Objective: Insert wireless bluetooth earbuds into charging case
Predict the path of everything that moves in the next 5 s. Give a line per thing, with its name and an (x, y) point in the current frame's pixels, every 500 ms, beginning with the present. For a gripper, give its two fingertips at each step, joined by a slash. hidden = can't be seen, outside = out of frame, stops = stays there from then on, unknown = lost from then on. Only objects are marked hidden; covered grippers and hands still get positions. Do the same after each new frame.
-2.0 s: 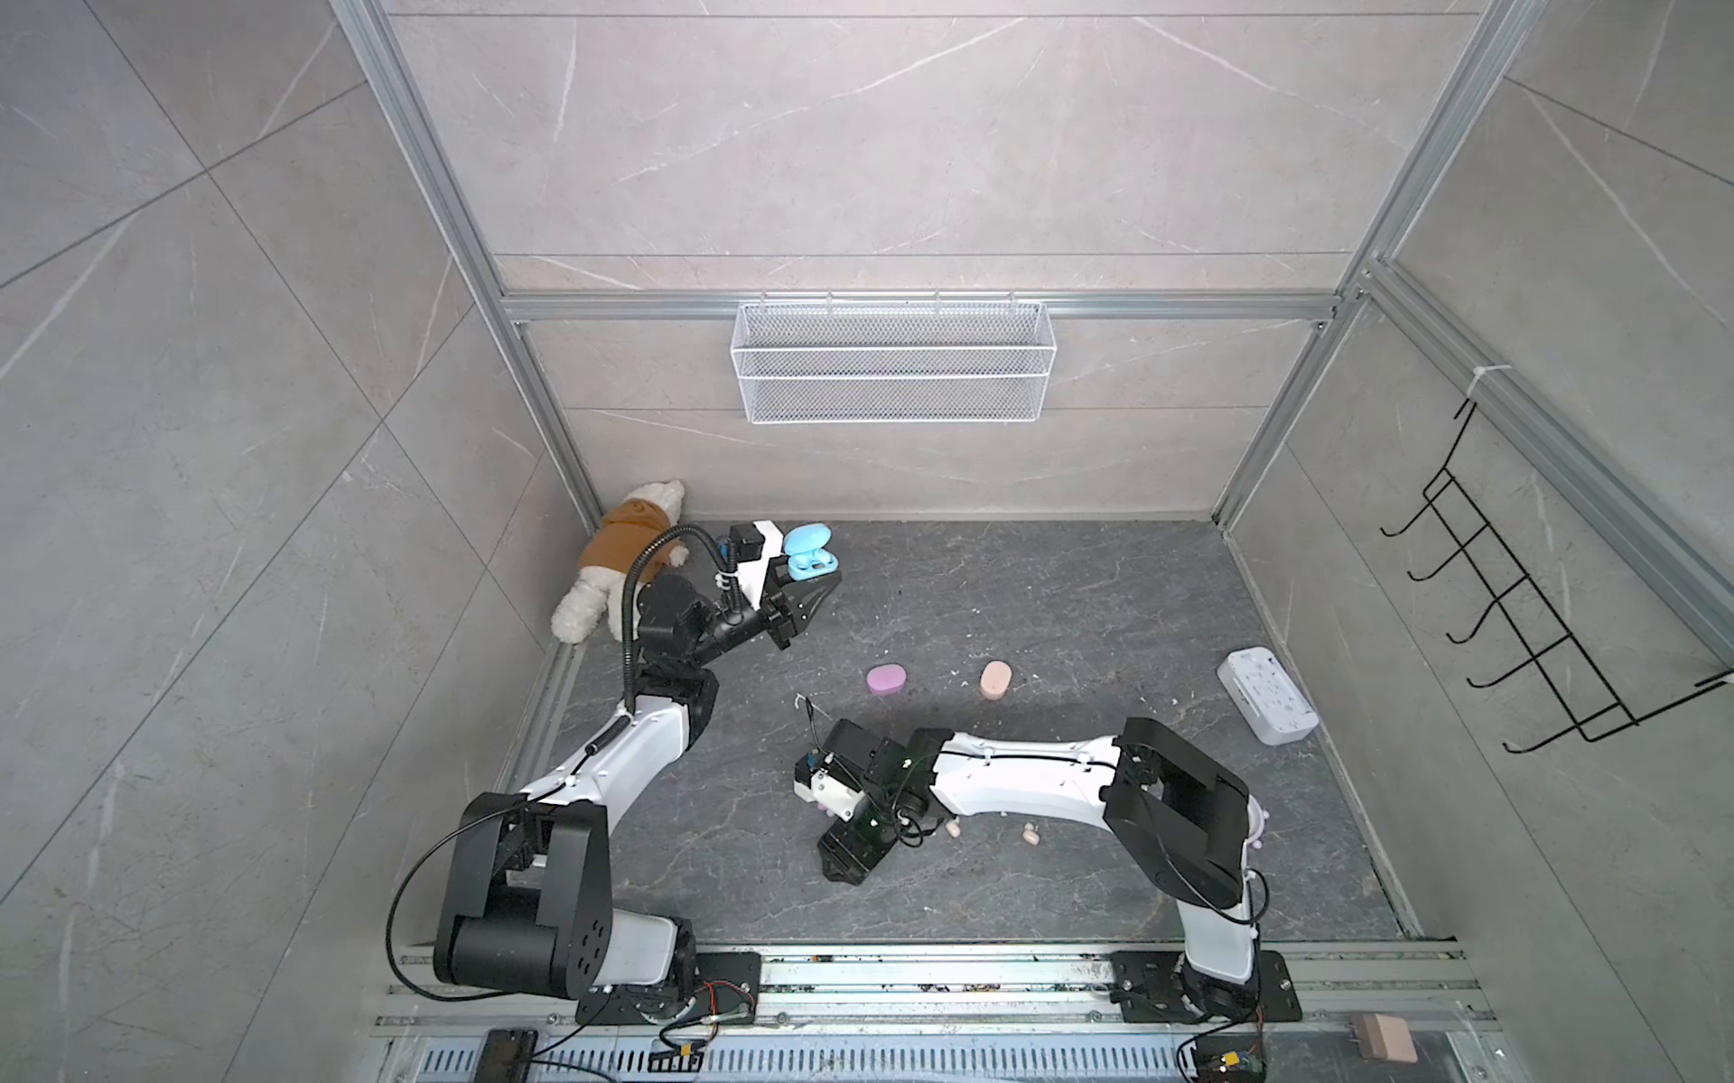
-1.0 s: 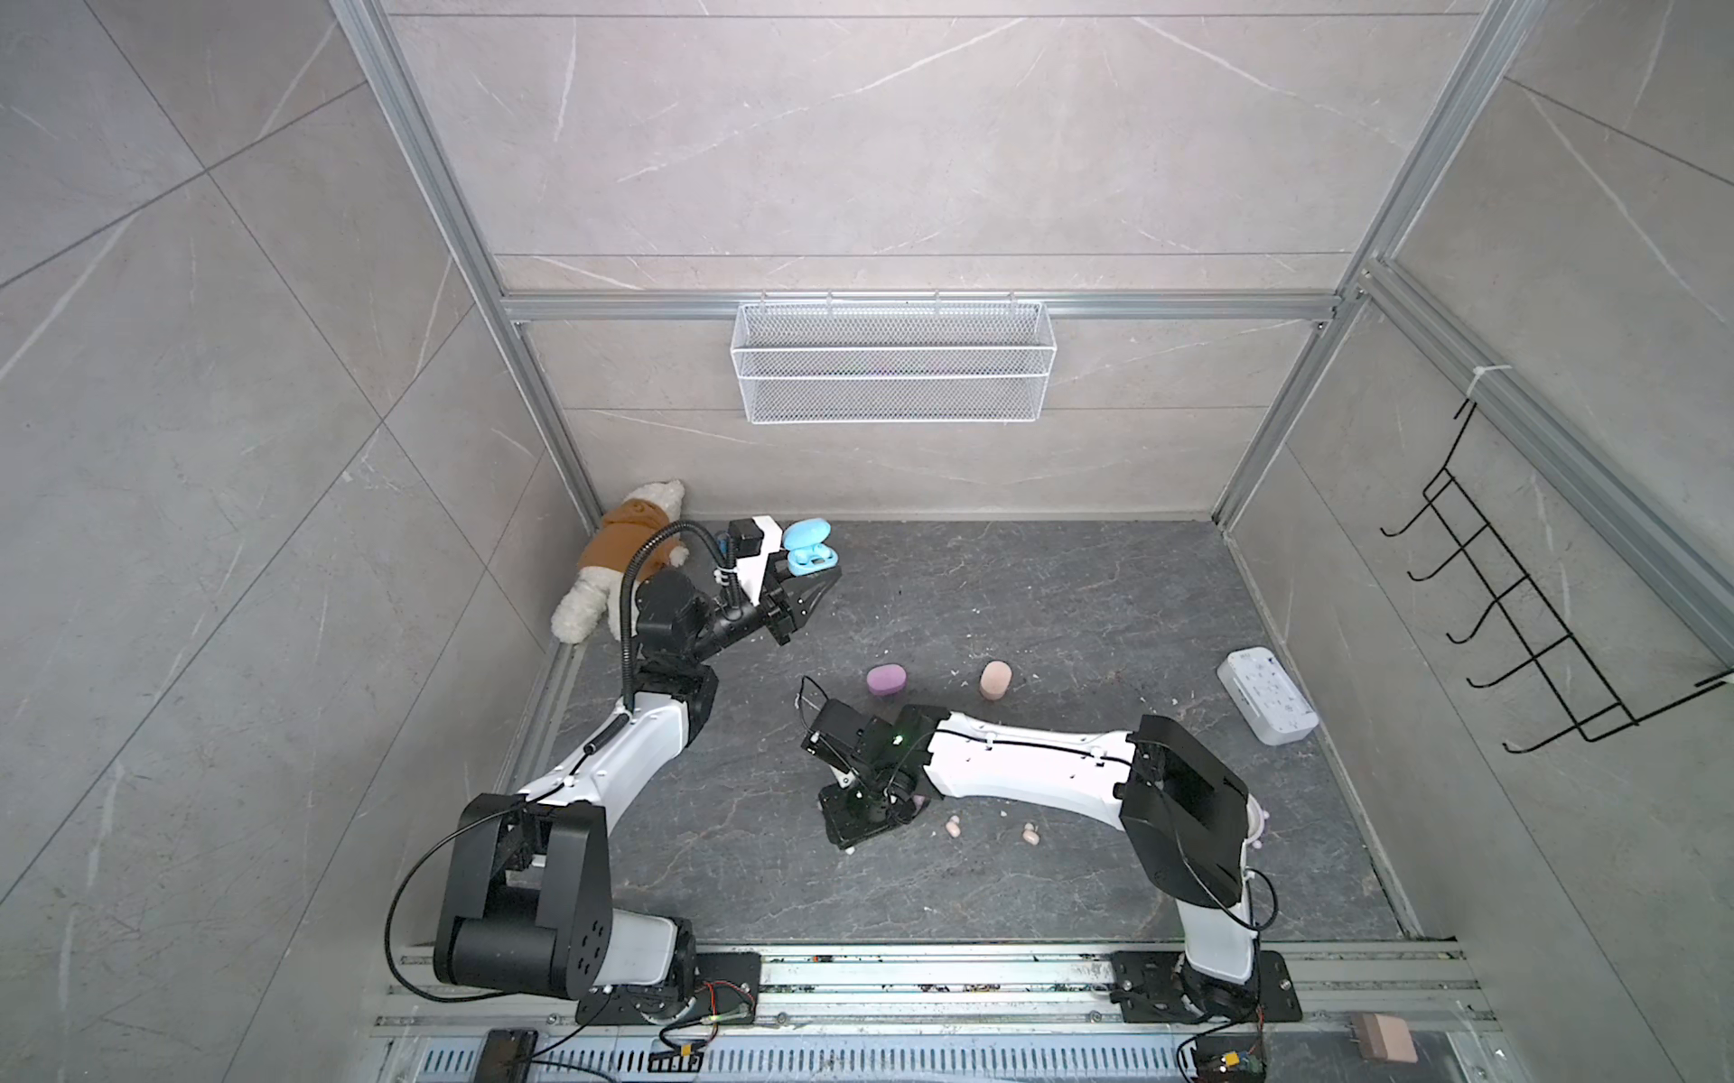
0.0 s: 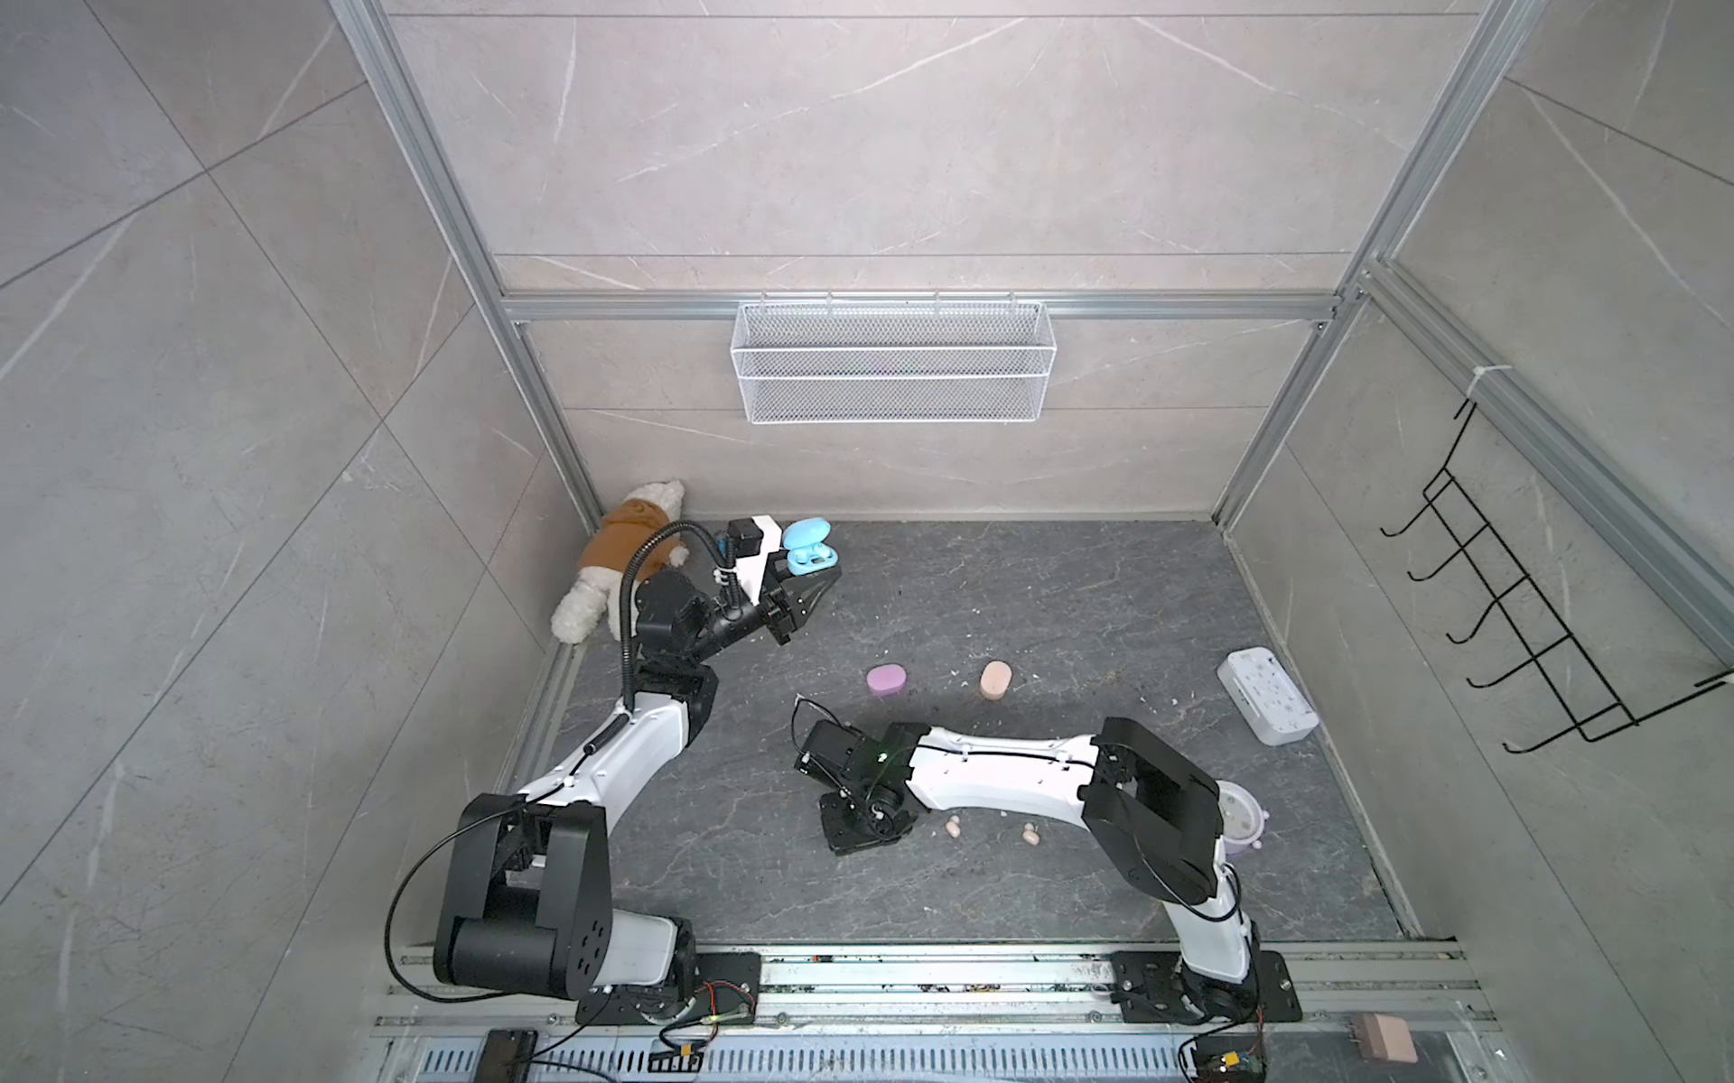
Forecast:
blue charging case: (810, 547) (810, 547) (813, 549) (832, 557) (871, 567) (911, 576) (943, 589) (959, 605) stops
robot's left gripper: (821, 550)/(838, 570) (821, 550)/(838, 570) (821, 550)/(838, 570) (844, 561)/(859, 581) (885, 562)/(899, 584) (936, 580)/(946, 606) (965, 602)/(974, 629) (972, 609)/(979, 639) (981, 617)/(988, 649) stops
robot's right gripper: (836, 844)/(862, 838) (834, 843)/(852, 838) (841, 841)/(851, 839) (883, 808)/(893, 806) (928, 727)/(939, 726) (955, 655)/(965, 654) (956, 611)/(964, 610) stops

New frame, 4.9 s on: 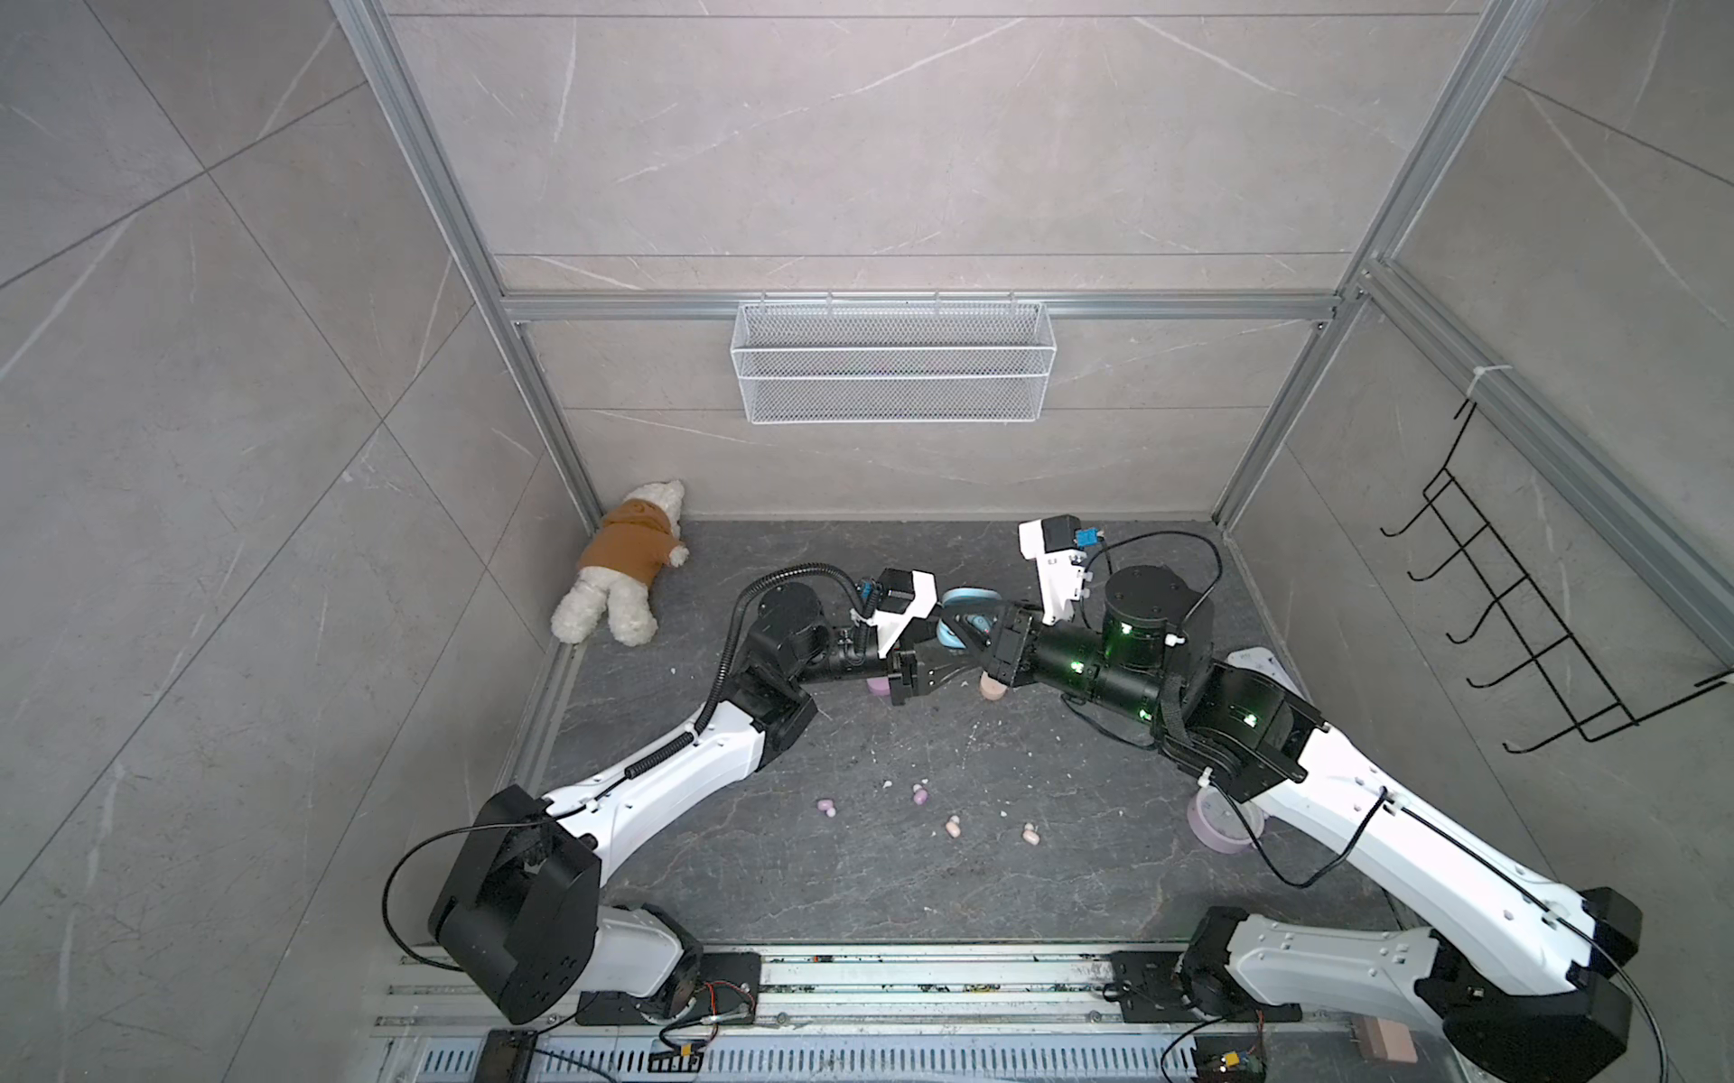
robot's right gripper: (943, 613)/(951, 613) (940, 615)/(952, 615) (943, 609)/(959, 609) (948, 608)/(966, 608) (991, 591)/(1012, 590) (956, 548)/(980, 547) (951, 610)/(974, 607) (951, 635)/(972, 633) (955, 623)/(984, 623) (953, 648)/(979, 647) (930, 655)/(981, 654)

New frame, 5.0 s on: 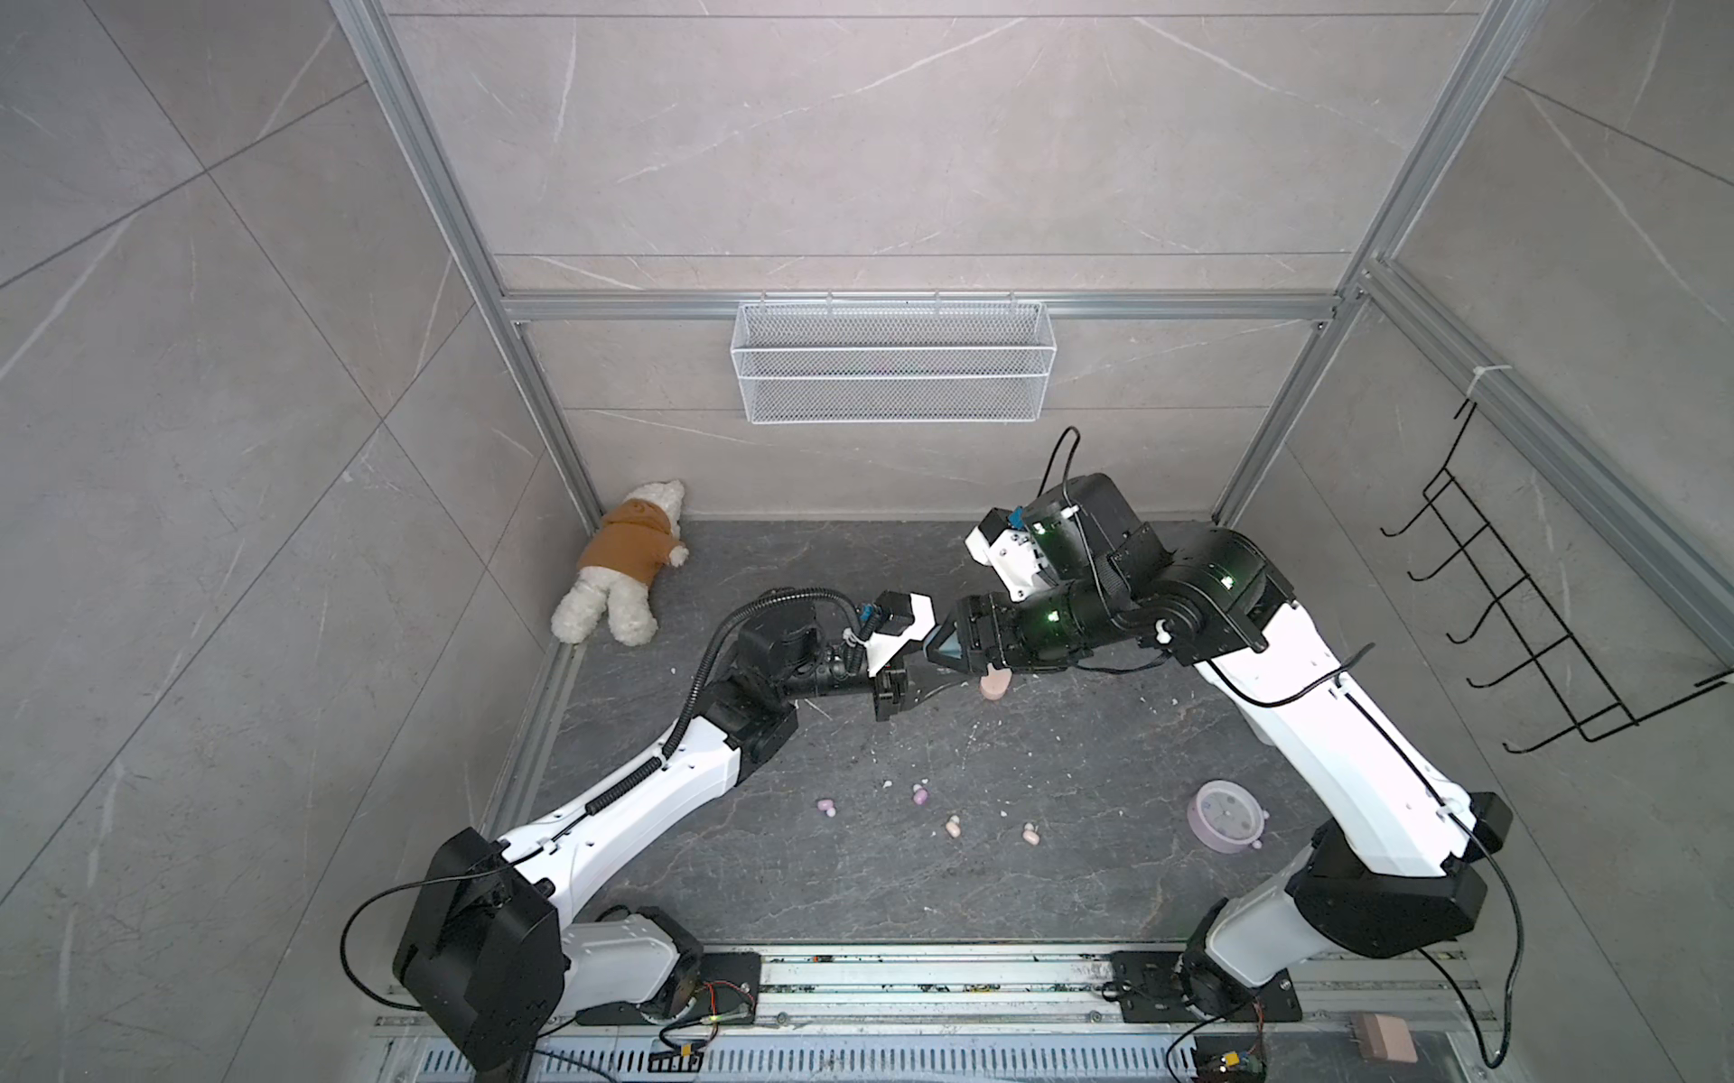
blue charging case: (951, 644) (951, 644) (951, 644) (991, 646) (1063, 673) (1108, 696) stops
robot's left gripper: (967, 640)/(974, 675) (970, 642)/(977, 677) (969, 641)/(976, 677) (957, 639)/(973, 699) (913, 655)/(942, 715) (907, 652)/(939, 711) (901, 646)/(934, 705) (898, 644)/(931, 701) (897, 642)/(930, 700) (884, 648)/(922, 701) (881, 647)/(919, 698)
robot's right gripper: (929, 655)/(980, 655) (914, 648)/(962, 652) (918, 651)/(958, 654) (968, 640)/(1009, 644) (1059, 683)/(1099, 695) (1091, 682)/(1127, 698) (1088, 693)/(1123, 709) (1084, 692)/(1125, 711) (1094, 704)/(1144, 725) (1018, 668)/(1073, 677) (968, 639)/(1014, 643)

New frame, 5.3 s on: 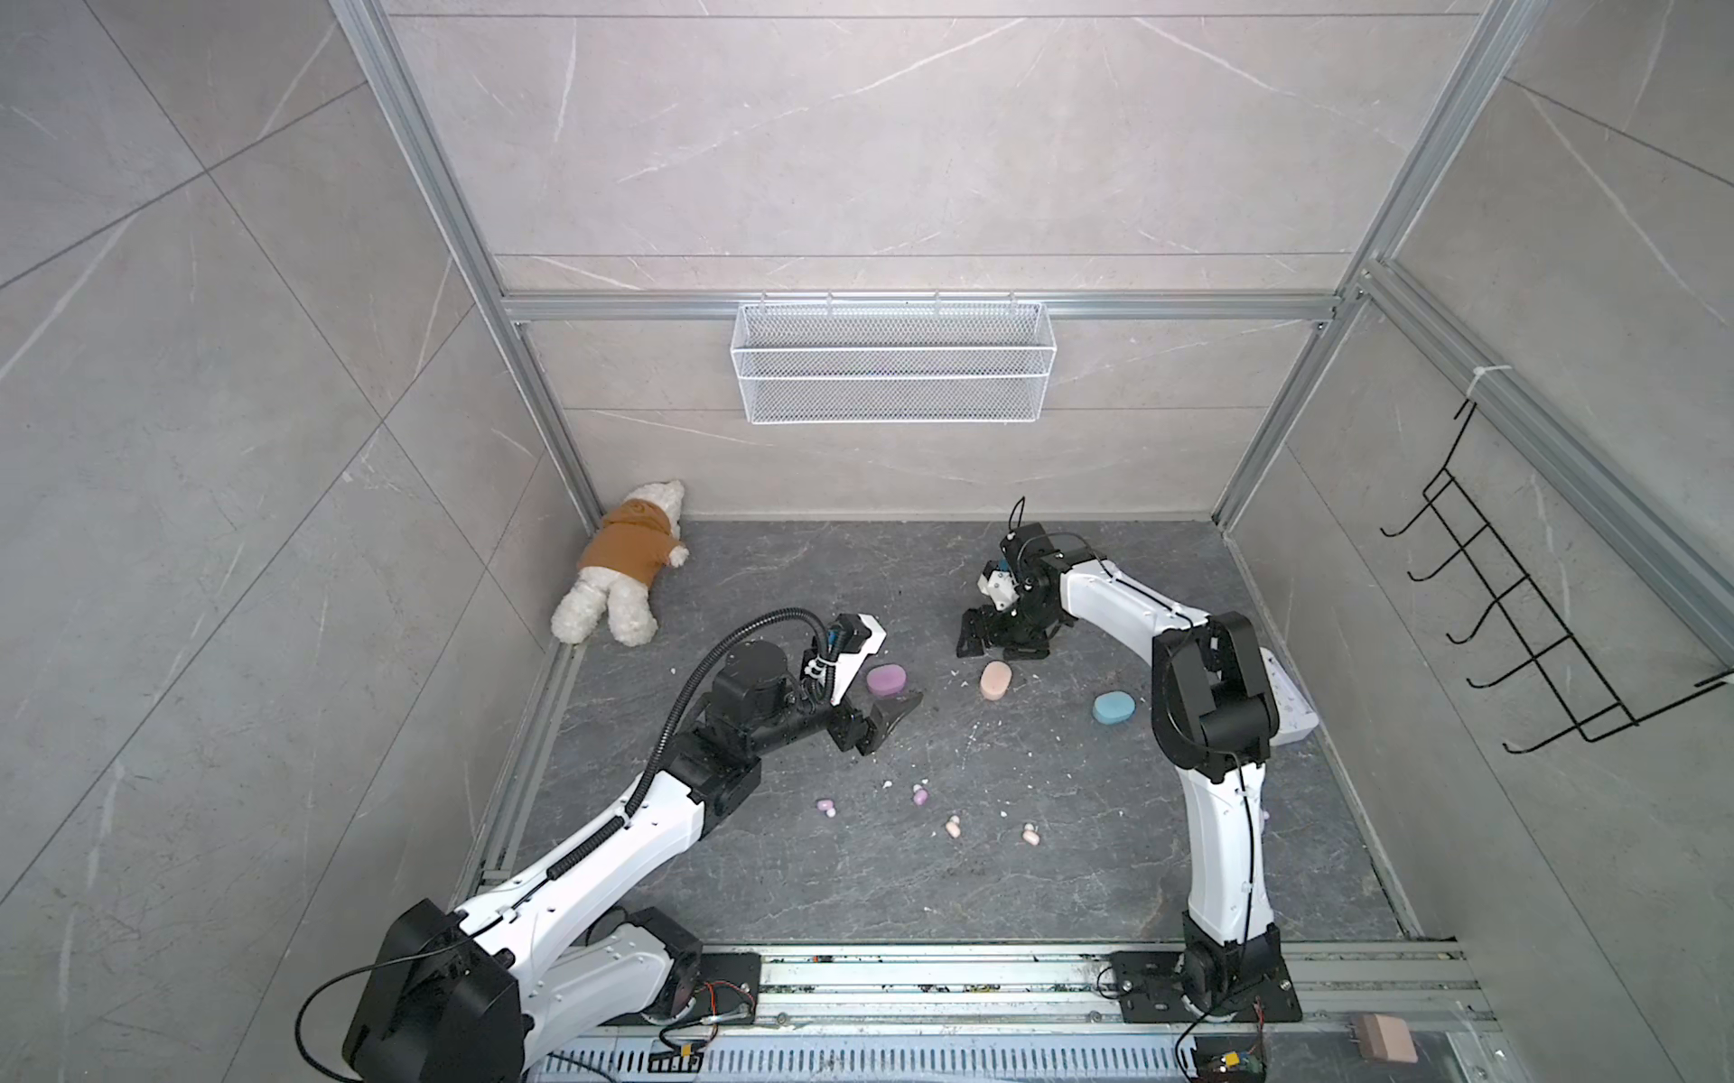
robot's left gripper: (880, 648)/(919, 698) (875, 644)/(915, 693) (874, 642)/(914, 692) (873, 640)/(913, 691) (872, 644)/(912, 695) (881, 658)/(918, 707) (946, 659)/(969, 717) (989, 646)/(1009, 709) (1005, 650)/(1020, 707) stops
robot's right gripper: (958, 653)/(1002, 656) (961, 687)/(1006, 687) (962, 690)/(1013, 682) (967, 699)/(1014, 691) (972, 698)/(1008, 691) (983, 672)/(1022, 668) (992, 678)/(1033, 679) (992, 674)/(1034, 678) stops

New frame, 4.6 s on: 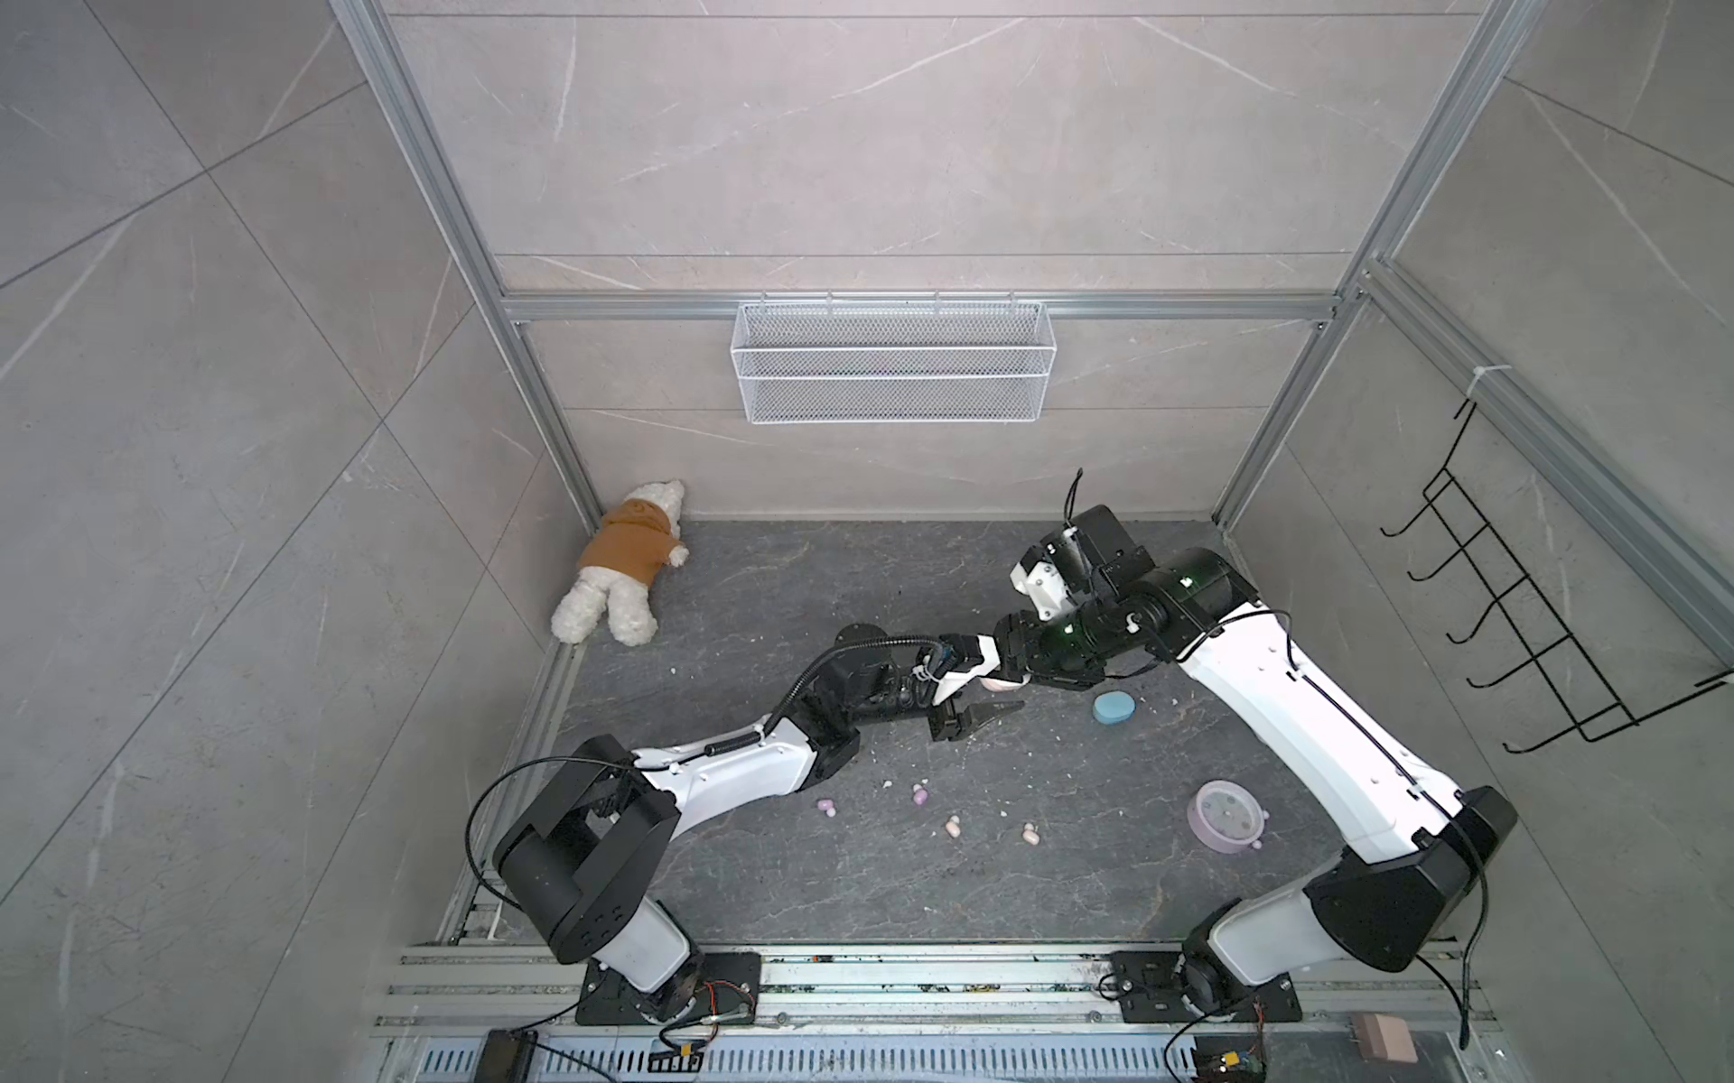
peach charging case: (1005, 674) (1005, 674) (1005, 675) (992, 677) (953, 666) (948, 707) (951, 704) (949, 704) (948, 704) (950, 701) (943, 686)
robot's left gripper: (1008, 657)/(1022, 707) (1009, 658)/(1020, 695) (1010, 660)/(1019, 693) (1004, 670)/(1013, 703) (960, 655)/(971, 688) (961, 704)/(966, 736) stops
robot's right gripper: (982, 671)/(1022, 677) (980, 670)/(1020, 676) (979, 670)/(1021, 677) (978, 665)/(1038, 675) (1024, 668)/(1084, 652) (997, 724)/(1028, 657) (962, 733)/(987, 663) (959, 724)/(987, 658) (962, 712)/(996, 648) (974, 684)/(1015, 624) (989, 687)/(1042, 630)

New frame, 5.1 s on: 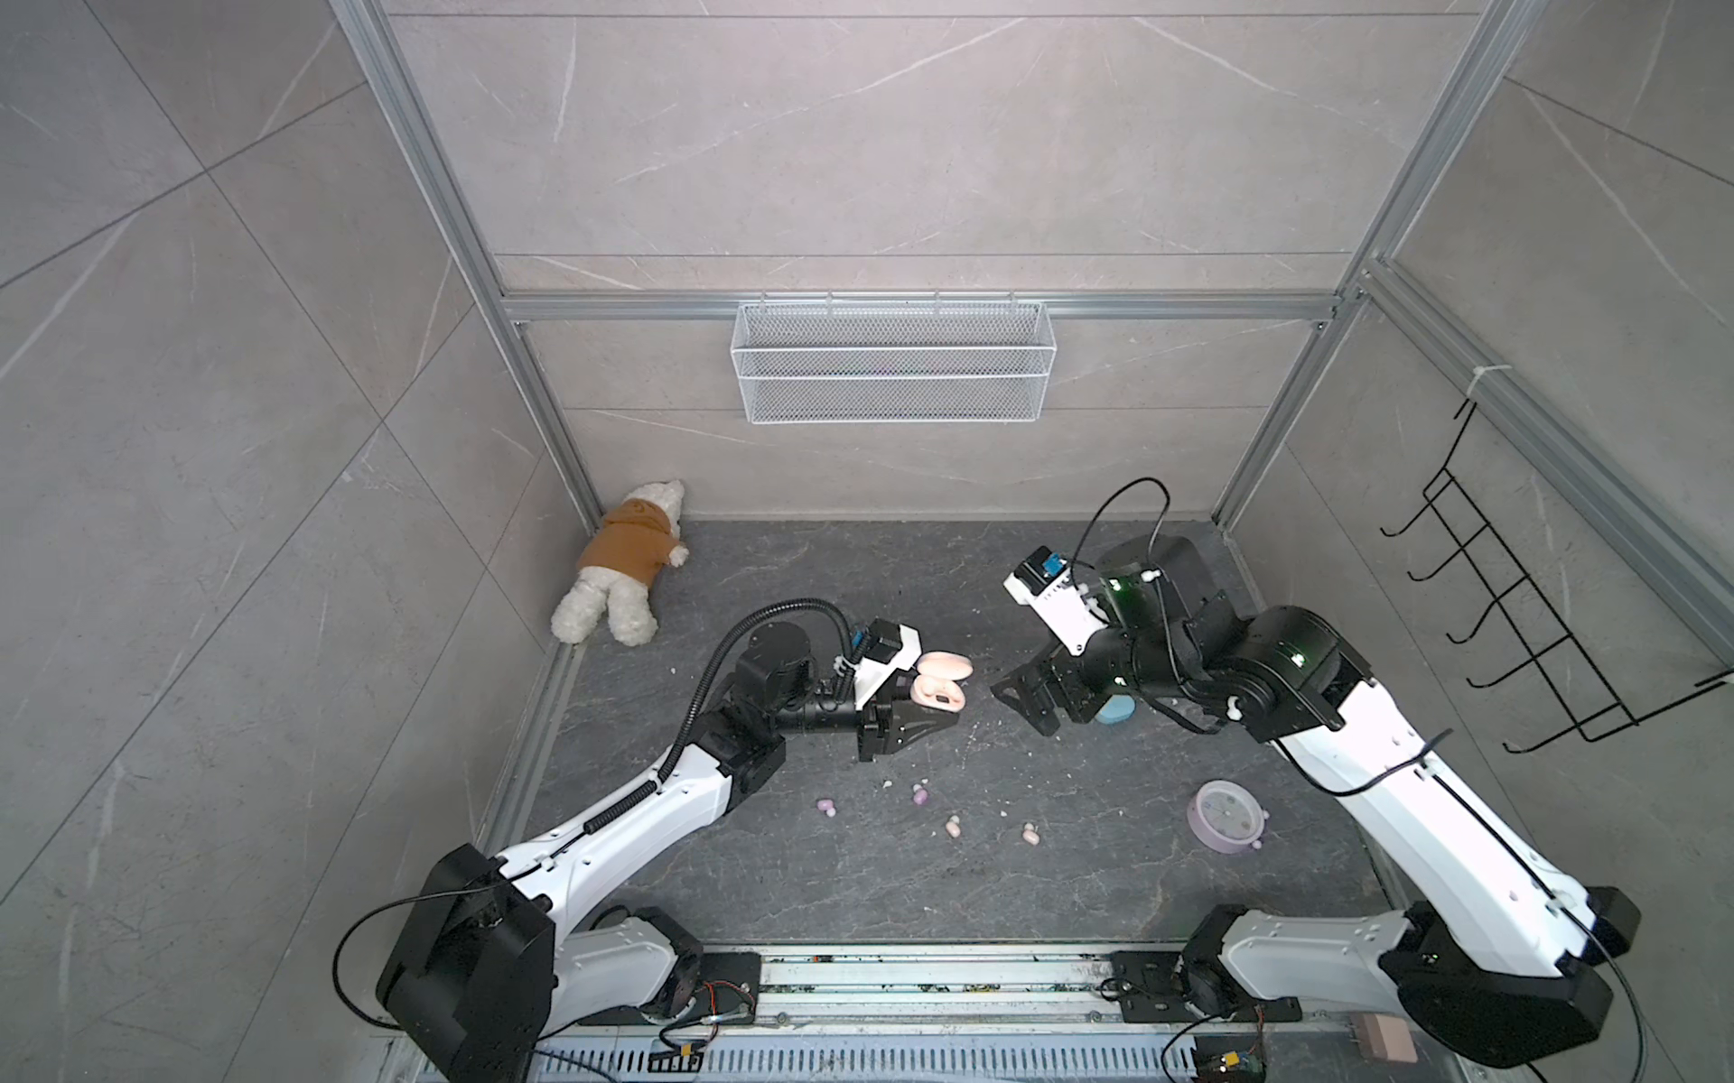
peach charging case: (940, 682) (923, 657) stops
robot's left gripper: (949, 688)/(954, 718) (923, 655)/(933, 684) stops
robot's right gripper: (994, 690)/(1049, 637) (997, 802)/(1059, 799) (980, 838)/(1040, 848) (975, 841)/(1035, 857) (978, 823)/(1039, 843) (967, 798)/(1025, 813) (970, 799)/(1022, 812) (986, 798)/(1018, 806) (990, 804)/(1015, 810) stops

